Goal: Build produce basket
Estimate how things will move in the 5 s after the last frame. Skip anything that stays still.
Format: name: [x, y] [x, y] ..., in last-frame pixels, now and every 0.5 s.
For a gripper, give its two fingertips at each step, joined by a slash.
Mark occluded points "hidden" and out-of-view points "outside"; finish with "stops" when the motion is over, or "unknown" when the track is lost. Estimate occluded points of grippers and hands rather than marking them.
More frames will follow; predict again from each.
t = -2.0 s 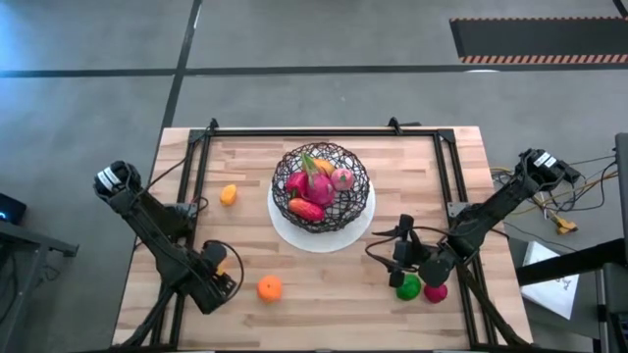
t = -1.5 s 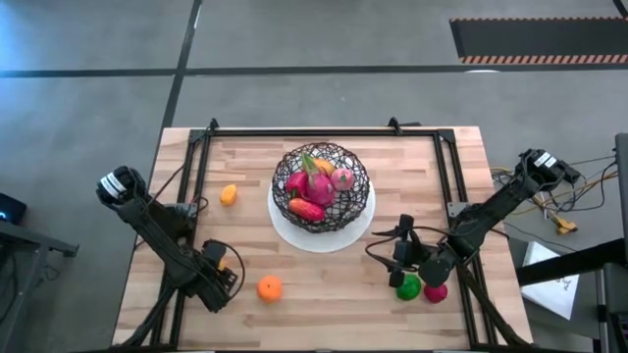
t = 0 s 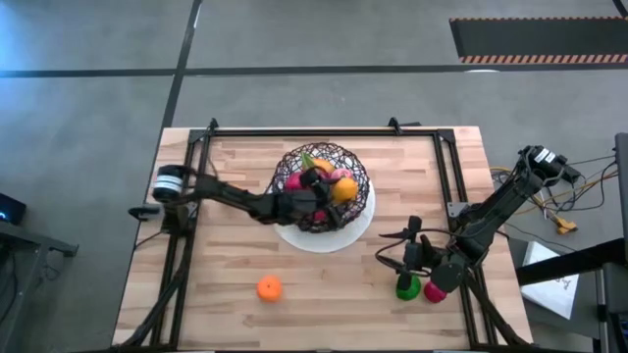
yellow mango: [343, 190] [343, 198] [343, 202] stops
small yellow starfruit: hidden hidden hidden [229, 195] [229, 195] hidden hidden hidden hidden hidden [330, 208]
robot's left gripper: [340, 180]/[349, 197] [341, 186]/[351, 205] [338, 181]/[348, 206] [260, 196]/[278, 215] [214, 195]/[237, 203] [221, 188]/[240, 194] [221, 192]/[235, 197] [246, 196]/[255, 202] [290, 202]/[297, 212] [327, 206]/[333, 217] [328, 201]/[335, 212]

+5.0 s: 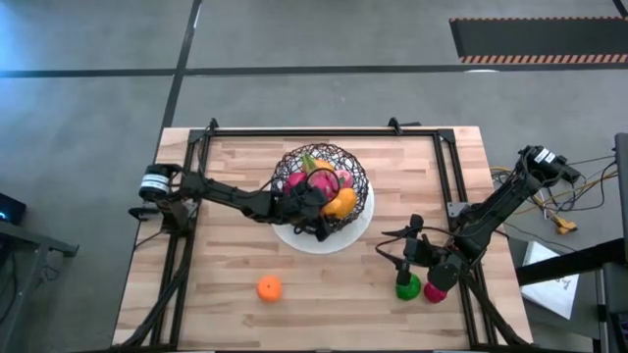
orange: [270, 288] [270, 288] [270, 288] [270, 288] [285, 287] [325, 278] [335, 274] [336, 274] [338, 258] [338, 250] [336, 251]
robot's left gripper: [328, 201]/[335, 212] [322, 197]/[331, 213] [292, 244]/[293, 266] [251, 279]/[259, 298] [274, 280]/[280, 299] [313, 265]/[317, 286] [324, 261]/[328, 281] [320, 258]/[324, 278] [311, 247]/[316, 268] [333, 243]/[332, 260] [336, 238]/[333, 254]
robot's right gripper: [378, 251]/[382, 235] [378, 251]/[382, 235] [378, 250]/[382, 235] [378, 250]/[382, 235] [378, 251]/[382, 236] [367, 266]/[370, 250] [344, 285]/[342, 262] [338, 283]/[336, 265] [345, 266]/[341, 248] [344, 256]/[338, 242] [342, 257]/[336, 242]

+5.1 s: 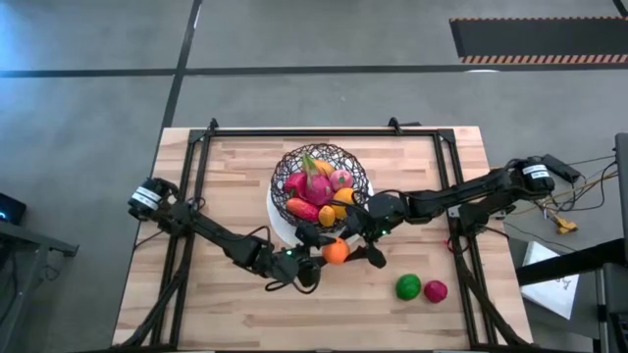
orange: [336, 251] [326, 239] [304, 208] [301, 210] stops
green lime: [408, 286] [408, 286] [408, 286] [408, 286] [408, 286] [408, 286] [406, 285] [403, 284] [400, 282] [378, 270] [346, 206]
robot's left gripper: [336, 238]/[334, 253] [323, 228]/[325, 243] [296, 202]/[303, 213] [295, 199]/[302, 214] [285, 167]/[296, 183] [281, 184]/[293, 201] [276, 207]/[291, 221] stops
robot's right gripper: [342, 257]/[336, 242] [344, 236]/[342, 216] [356, 212]/[361, 192] [353, 219]/[357, 198] [358, 235]/[360, 213] [388, 268]/[388, 246] [411, 300]/[403, 277] [410, 299]/[401, 279] [404, 292]/[399, 276] [383, 282]/[380, 265] [343, 220]/[345, 203]

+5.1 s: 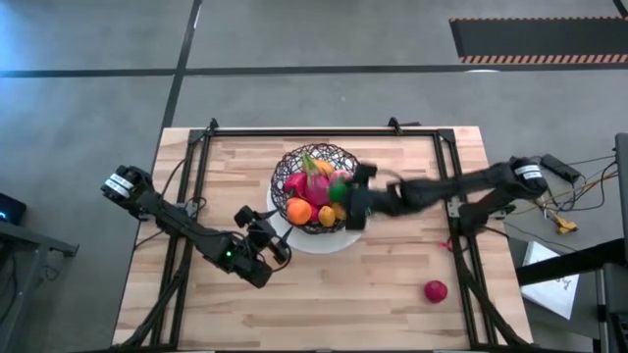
green lime: [339, 191] [330, 164] stops
dark red round fruit: [436, 291] [436, 291] [436, 291] [436, 291] [436, 291] [436, 291] [436, 291] [395, 261] [355, 230] [321, 205] [291, 184]
robot's right gripper: [340, 200]/[343, 184] [329, 164]/[335, 150] [323, 162]/[331, 142] [344, 199]/[348, 175] [394, 253]/[398, 229] [444, 312]/[450, 288] [440, 307]/[440, 282] [428, 289]/[426, 273] [364, 260]/[361, 244] [306, 191]/[307, 180] [288, 185]/[290, 176]

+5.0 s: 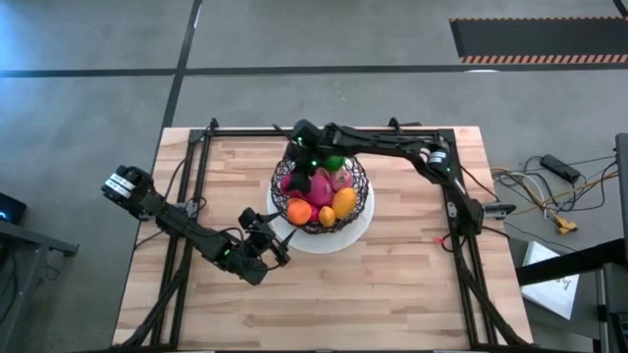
robot's left gripper: [282, 213]/[295, 228] [282, 213]/[296, 228] [283, 213]/[297, 228] [271, 208]/[287, 225] [276, 214]/[290, 231] [277, 208]/[292, 225] [288, 195]/[301, 211] [271, 176]/[280, 191] [251, 169]/[259, 183] [242, 170]/[251, 184] [246, 180]/[251, 196]
robot's right gripper: [288, 185]/[290, 176] [289, 185]/[291, 175] [290, 178]/[291, 165] [323, 173]/[322, 151] [378, 208]/[382, 186] [386, 224]/[385, 203] [390, 221]/[388, 213] [399, 217]/[399, 215] stops

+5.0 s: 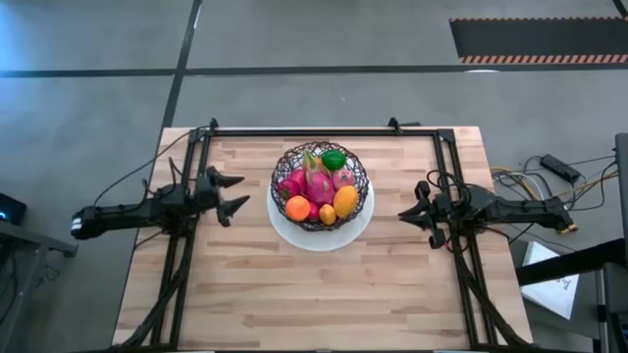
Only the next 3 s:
robot's right gripper: [398, 219]/[398, 218] [396, 206]/[396, 205] stops

